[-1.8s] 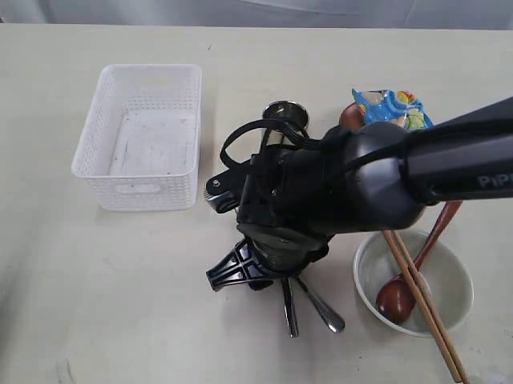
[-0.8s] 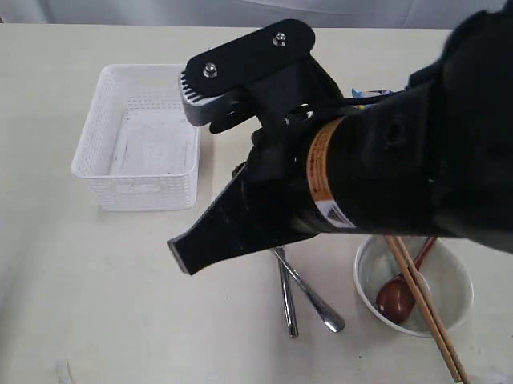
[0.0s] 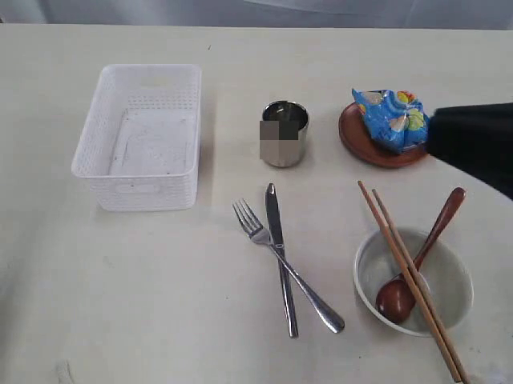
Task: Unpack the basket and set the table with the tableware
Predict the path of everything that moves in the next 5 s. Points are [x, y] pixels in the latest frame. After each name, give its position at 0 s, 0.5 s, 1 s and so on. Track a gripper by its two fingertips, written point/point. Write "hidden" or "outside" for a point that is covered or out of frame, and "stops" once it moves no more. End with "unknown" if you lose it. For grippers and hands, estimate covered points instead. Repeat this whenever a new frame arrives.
silver fork: [289, 266] [289, 266] [289, 266] [289, 266] [289, 264] [289, 262] [298, 259] [310, 255] [314, 254] [309, 258] [309, 261]
robot's right gripper: [421, 132]/[421, 132] [393, 256]/[398, 248] [290, 265]/[319, 236] [257, 265]/[281, 236] [262, 256]/[281, 231] [271, 245]/[277, 238] [269, 233]/[273, 228] [300, 215]/[305, 212] [303, 234]/[308, 231] [298, 234]/[303, 231] [291, 238]/[315, 226]

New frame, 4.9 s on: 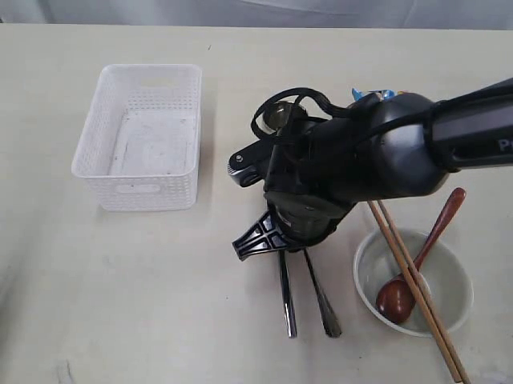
robot's right gripper: [299, 234]/[307, 230] [283, 231]/[311, 215] [273, 175]/[275, 174] [359, 150]/[359, 150] outside outside outside outside outside outside outside

